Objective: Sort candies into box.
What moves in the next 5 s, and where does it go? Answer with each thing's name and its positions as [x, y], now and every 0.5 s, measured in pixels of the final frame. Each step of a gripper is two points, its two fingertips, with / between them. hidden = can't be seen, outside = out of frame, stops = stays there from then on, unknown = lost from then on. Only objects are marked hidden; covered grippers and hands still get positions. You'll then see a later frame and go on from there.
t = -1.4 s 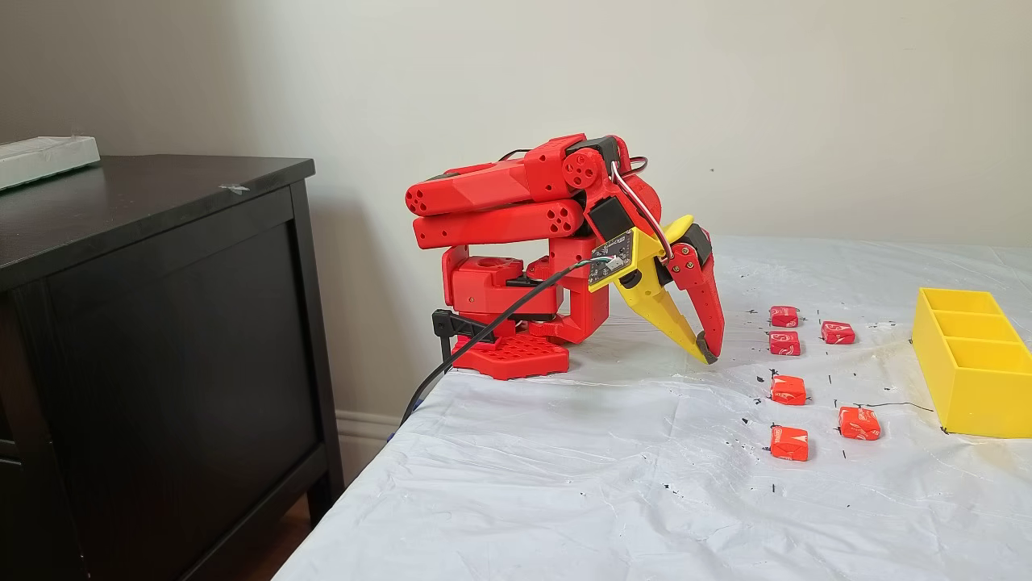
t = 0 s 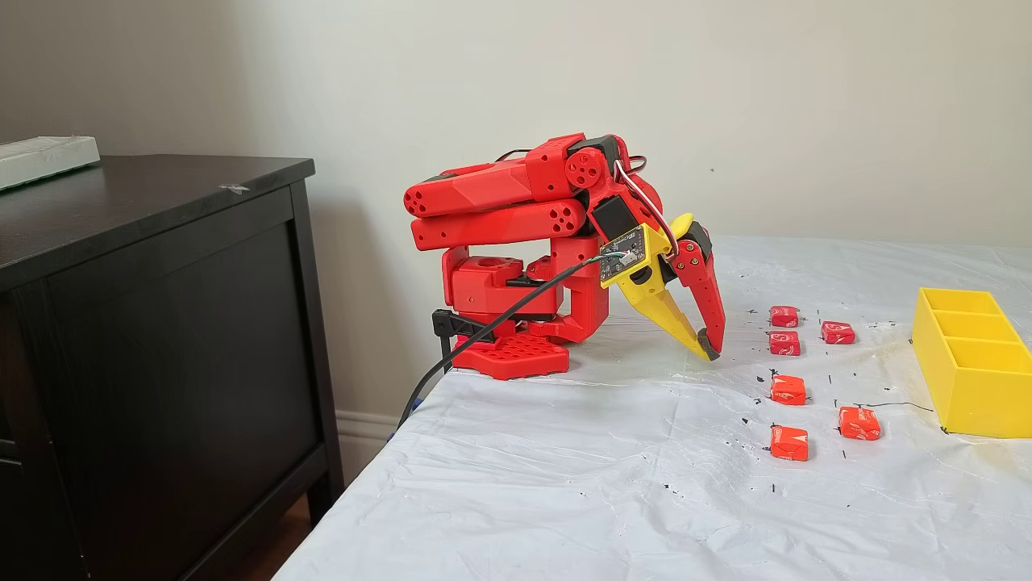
yellow and red gripper: [708, 360]/[716, 358] [717, 330]/[725, 328] [727, 300]/[733, 297] [735, 223]/[740, 219] [710, 191]/[723, 189] [754, 263]/[792, 265] [756, 280]/[823, 275] [758, 297]/[842, 288] [749, 316]/[829, 311] [743, 322]/[820, 322] [746, 322]/[824, 319]

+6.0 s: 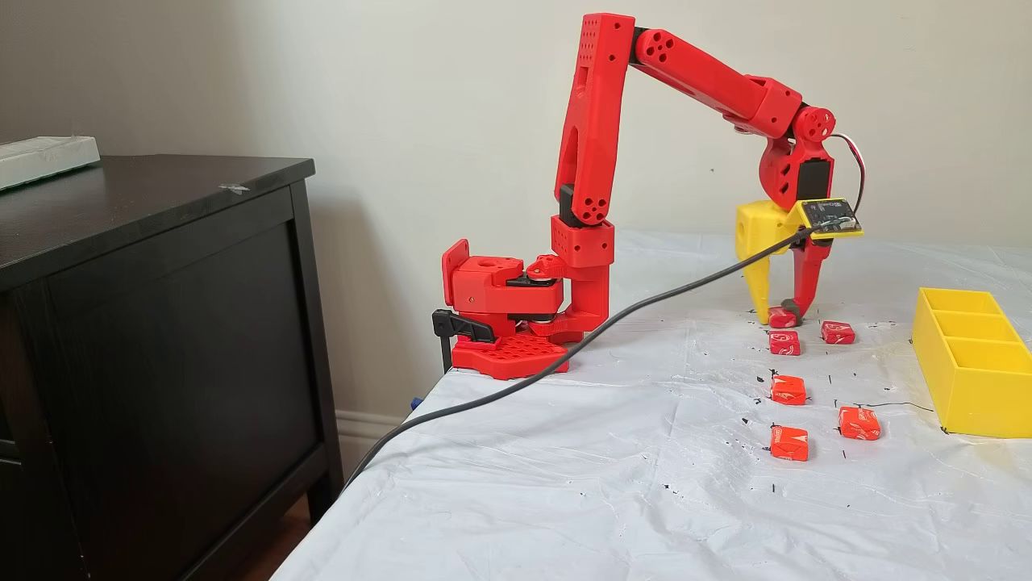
pinkish-red wrapped candy: [782, 316] [838, 300] [895, 284] [951, 268] hidden hidden hidden hidden hidden hidden hidden
yellow and red gripper: [764, 324]/[793, 323] [822, 310]/[853, 305] [879, 295]/[913, 287] [937, 281]/[972, 270] [948, 276]/[1026, 234] [921, 283]/[961, 264] [893, 290]/[909, 287] [857, 293]/[904, 287] [821, 297]/[900, 287] [808, 320]/[886, 315] [804, 332]/[882, 331]

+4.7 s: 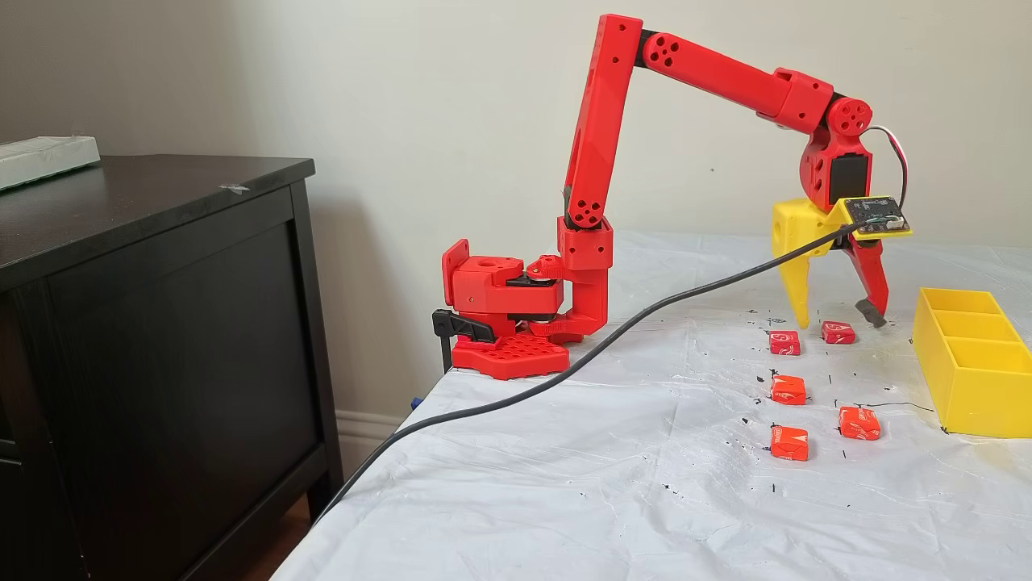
pinkish-red wrapped candy: [837, 332] [837, 332] [835, 332] [836, 325] [869, 289] [968, 257] [984, 261] [976, 281] [985, 308] hidden hidden
yellow and red gripper: [803, 329]/[880, 326] [805, 334]/[884, 334] [810, 337]/[870, 337] [817, 333]/[854, 334] [851, 298]/[890, 297] [952, 271]/[995, 261] [969, 276]/[1011, 265] [963, 294]/[1005, 284] [957, 300]/[1023, 277] [945, 295]/[1009, 250] [881, 279]/[892, 278]

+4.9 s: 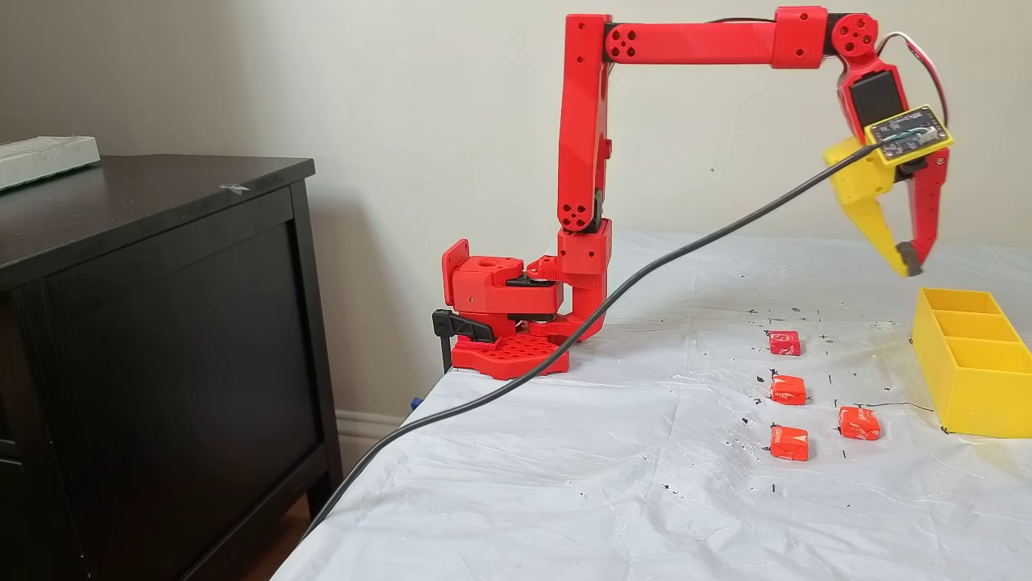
pinkish-red wrapped candy: [784, 342] [784, 342] [784, 342] [784, 342] [784, 342] [784, 342] [783, 342] [794, 329] [868, 277] [945, 290] [985, 306]
yellow and red gripper: [905, 276]/[916, 274] [788, 292]/[798, 292] [755, 305]/[800, 303] [763, 317]/[844, 309] [762, 333]/[848, 325] [759, 339]/[843, 334] [757, 350]/[826, 349] [774, 336]/[810, 337] [849, 287]/[891, 282] [924, 302]/[971, 294] [965, 319]/[1012, 309]

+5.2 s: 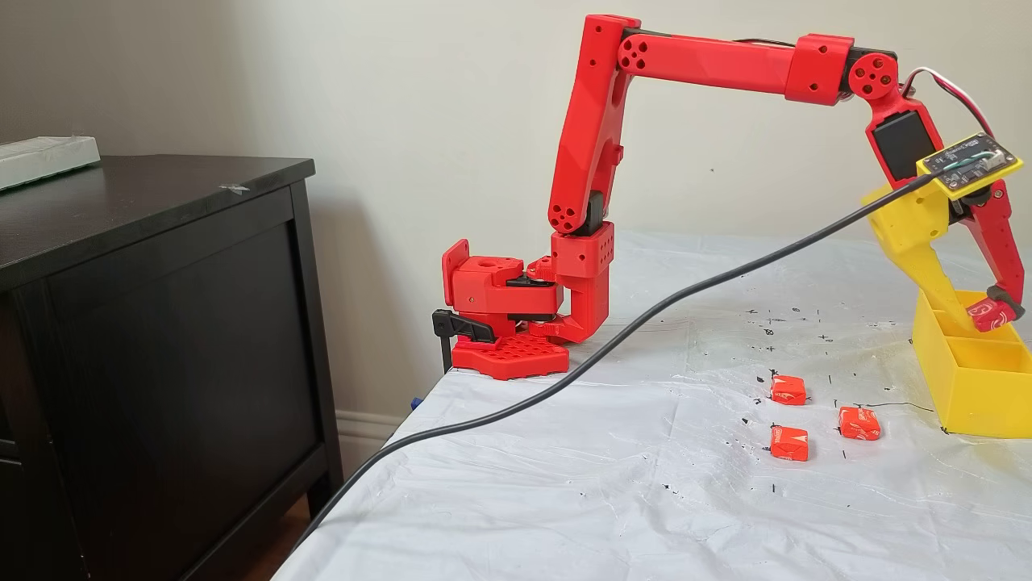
yellow and red gripper: [972, 326]/[1017, 316] [965, 334]/[1028, 313] [963, 337]/[1030, 302] [935, 322]/[985, 291] [859, 299]/[876, 297] [761, 331]/[803, 336] [752, 348]/[828, 351] [749, 382]/[825, 391] [753, 392]/[834, 403] [754, 392]/[820, 402] [755, 391]/[806, 400]

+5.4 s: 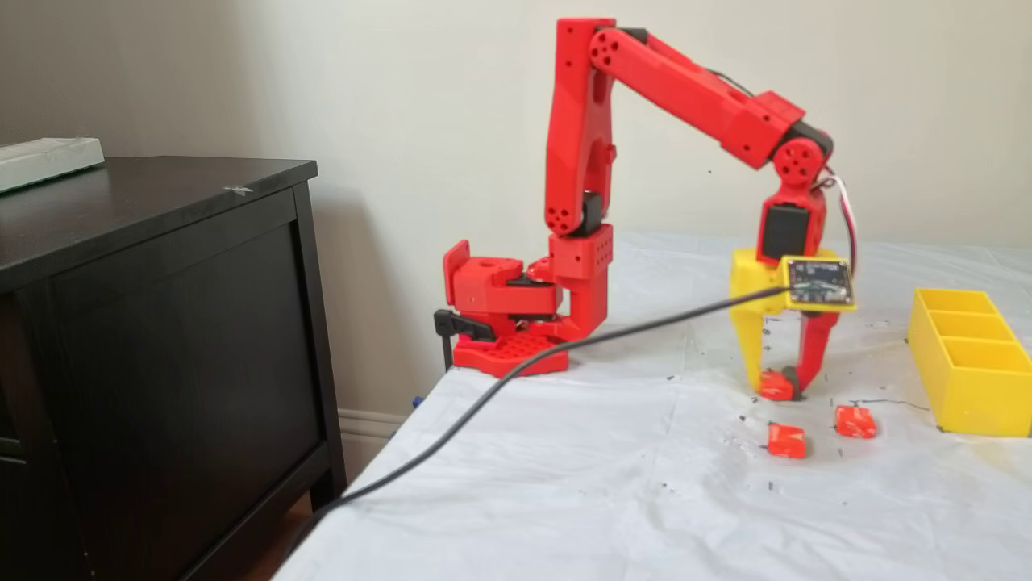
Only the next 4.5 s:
orange wrapped candy: [777, 386] [855, 280] [922, 239] [947, 253] hidden hidden hidden hidden hidden hidden
yellow and red gripper: [756, 391]/[795, 399] [835, 290]/[878, 286] [905, 252]/[946, 239] [932, 270]/[971, 255] [933, 278]/[971, 264] [934, 287]/[972, 272] [924, 293]/[956, 281] [873, 298]/[884, 295] [839, 336]/[864, 335] [812, 368]/[894, 369]

